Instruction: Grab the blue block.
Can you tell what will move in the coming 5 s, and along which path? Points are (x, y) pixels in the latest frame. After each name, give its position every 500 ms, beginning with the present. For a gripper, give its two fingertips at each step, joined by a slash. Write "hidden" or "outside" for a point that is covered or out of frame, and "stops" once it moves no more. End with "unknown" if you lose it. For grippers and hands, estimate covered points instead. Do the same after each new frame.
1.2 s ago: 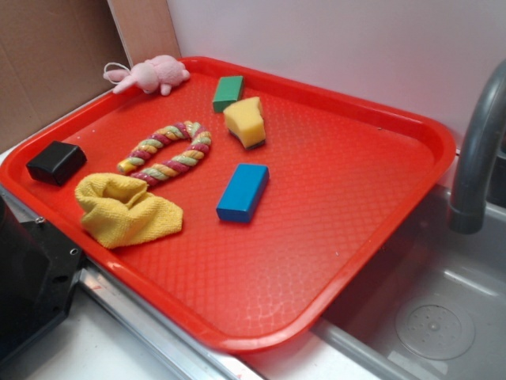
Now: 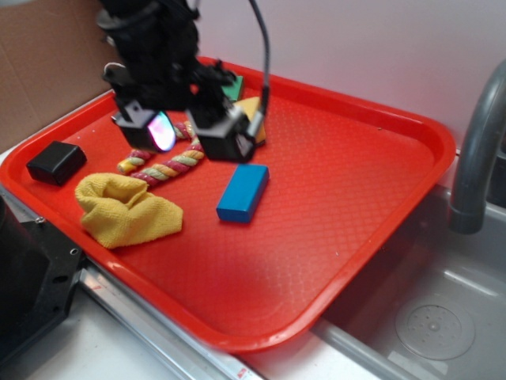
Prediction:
blue block: (243, 192) (243, 191) (246, 185) (246, 185) (246, 185) (246, 185) (246, 185) (250, 175) (232, 168) stops
black robot gripper: (158, 146)/(215, 156) (188, 195)/(242, 212) (187, 214)/(240, 226) (188, 213)/(239, 226) (175, 187)/(225, 199) (188, 167)/(239, 178) (232, 173)/(286, 184) (220, 161)/(273, 172) (178, 149)/(228, 161) (192, 151)/(238, 167) (231, 154)/(270, 182)

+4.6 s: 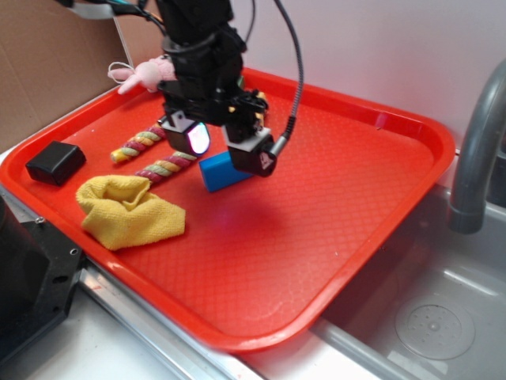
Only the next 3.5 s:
blue block: (232, 168) (228, 170) (206, 178) (197, 181) (197, 181) (197, 181) (192, 177) (184, 130)
black robot gripper: (195, 152)/(240, 168) (223, 147)/(260, 173) (182, 110)/(214, 128) (164, 94)/(186, 115) (166, 123)/(177, 155) (185, 171)/(193, 211) (192, 176)/(203, 206) (184, 124)/(212, 146)

